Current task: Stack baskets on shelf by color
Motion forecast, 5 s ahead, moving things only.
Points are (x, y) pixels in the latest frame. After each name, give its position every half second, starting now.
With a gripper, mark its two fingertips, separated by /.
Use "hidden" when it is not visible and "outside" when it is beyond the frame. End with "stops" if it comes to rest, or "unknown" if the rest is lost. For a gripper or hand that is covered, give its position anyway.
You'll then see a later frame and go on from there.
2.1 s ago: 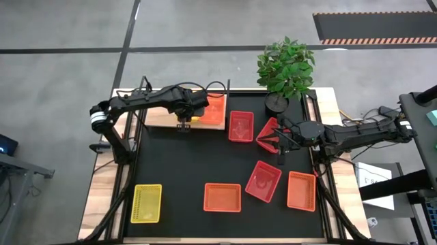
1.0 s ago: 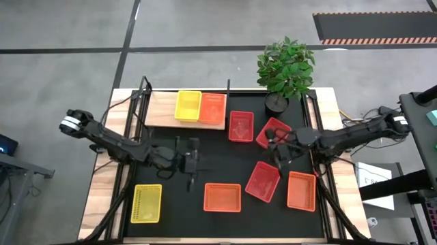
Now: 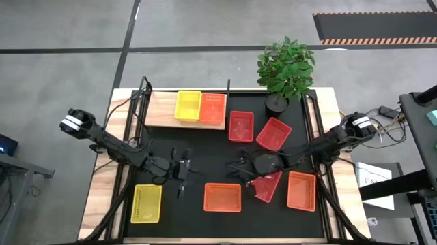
red plastic basket: (241, 127) (241, 127) (241, 127) (241, 127) (241, 127) (241, 127) (241, 127) (240, 127) (229, 127) (209, 126) (190, 125)
left gripper: (203, 175)/(204, 173) (202, 177)/(205, 172) (201, 180)/(206, 172) (199, 176)/(204, 167) (198, 168)/(199, 158) (195, 159)/(194, 150) (187, 149)/(186, 142) (179, 139)/(178, 134) (171, 132)/(169, 128) (162, 126)/(161, 121) (154, 121)/(152, 115)
right gripper: (226, 177)/(224, 165) (224, 172)/(222, 162) (223, 167)/(220, 158) (225, 160)/(223, 151) (231, 151)/(229, 142) (235, 144)/(234, 136) (235, 142)/(235, 136) (235, 141)/(235, 137) (226, 140)/(226, 138) (211, 141)/(211, 138) (195, 141)/(195, 138)

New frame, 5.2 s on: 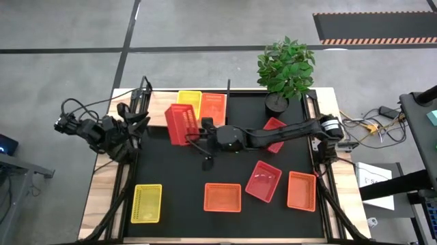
red plastic basket: (182, 125) (172, 123) (165, 119) (164, 111) (163, 105) (162, 106) (162, 109) (157, 118) stops
left gripper: (150, 118)/(148, 112) (149, 120)/(147, 114) (149, 120)/(147, 115) (148, 120)/(146, 115) (147, 120)/(146, 114) (145, 119)/(144, 114) (145, 119)/(144, 114) (146, 119)/(145, 114) (153, 119)/(150, 114) (169, 120)/(167, 117) (193, 132)/(192, 129)
right gripper: (189, 141)/(189, 138) (176, 140)/(176, 137) (167, 137)/(167, 134) (165, 129)/(165, 126) (164, 123)/(164, 120) (164, 123)/(164, 120) (164, 123)/(164, 118) (166, 124)/(167, 114) (180, 126)/(181, 115) (201, 137)/(202, 126) (221, 140)/(221, 128)

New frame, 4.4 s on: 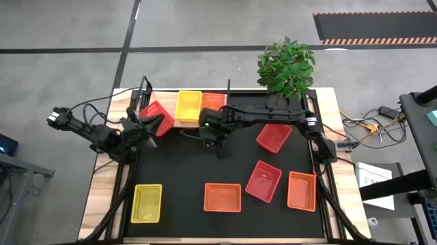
red plastic basket: (156, 118) (156, 118) (156, 118) (156, 118) (156, 118) (156, 118) (158, 115) (159, 113) (159, 112) (159, 110) (157, 105)
left gripper: (165, 117)/(163, 114) (188, 130)/(187, 126) (180, 128)/(178, 122) (169, 122)/(166, 116) (166, 119)/(163, 115) (166, 118)/(164, 115) (168, 114)/(166, 112) (168, 117)/(166, 114) (166, 125)/(166, 122) (164, 126)/(163, 123) (163, 121)/(162, 118)
right gripper: (197, 137)/(198, 125) (217, 140)/(217, 127) (230, 139)/(232, 126) (231, 141)/(231, 129) stops

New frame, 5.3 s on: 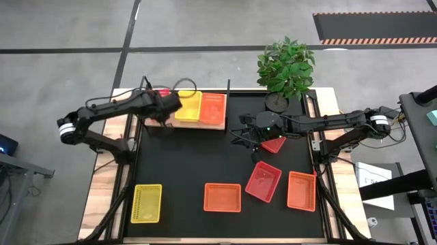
left gripper: (163, 118)/(162, 116) (163, 116)/(161, 114) (166, 118)/(164, 116) (166, 119)/(163, 115) (169, 120)/(166, 114) (173, 120)/(169, 113) (173, 121)/(169, 113) (171, 121)/(167, 114) (170, 121)/(166, 114) (175, 117)/(172, 111) (180, 113)/(178, 108)

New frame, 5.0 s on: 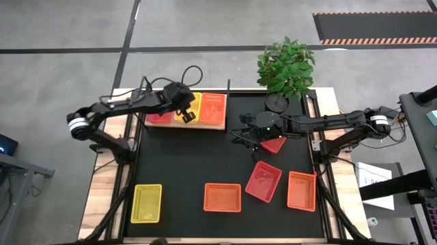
left gripper: (180, 113)/(178, 108) (179, 112)/(177, 109) (178, 114)/(177, 111) (179, 117)/(177, 114) (182, 118)/(179, 112) (199, 147)/(198, 142) (212, 169)/(212, 166) (217, 177)/(217, 175) stops
right gripper: (231, 142)/(229, 131) (231, 142)/(229, 131) (231, 142)/(229, 131) (231, 142)/(229, 131) (231, 142)/(229, 131) (231, 142)/(229, 130) (231, 142)/(230, 129) (230, 143)/(231, 130) (231, 147)/(231, 135) (231, 154)/(232, 143) (229, 153)/(233, 142)

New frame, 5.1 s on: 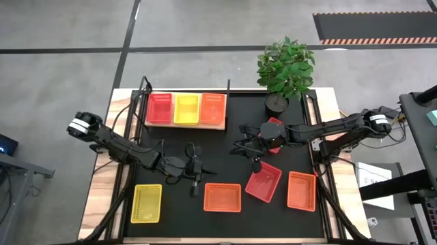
orange plastic basket: (223, 197) (223, 197) (223, 197) (223, 197) (223, 197) (223, 197) (223, 197) (219, 192) (221, 181) (214, 153) (208, 118)
left gripper: (217, 174)/(217, 173) (217, 174)/(217, 173) (208, 170)/(208, 168) (200, 165)/(200, 163) (198, 164)/(198, 162) (198, 164)/(198, 162) (198, 164)/(198, 162) (199, 163)/(199, 161) (193, 150)/(192, 147) (181, 136)/(180, 133) (175, 132)/(173, 130)
right gripper: (229, 153)/(234, 142) (231, 155)/(231, 148) (231, 160)/(232, 149) (230, 165)/(233, 151) (224, 177)/(224, 166) (230, 192)/(226, 183) (236, 196)/(233, 191) (231, 194)/(229, 191) (226, 191)/(225, 188) (215, 167)/(215, 164) (205, 134)/(205, 131)

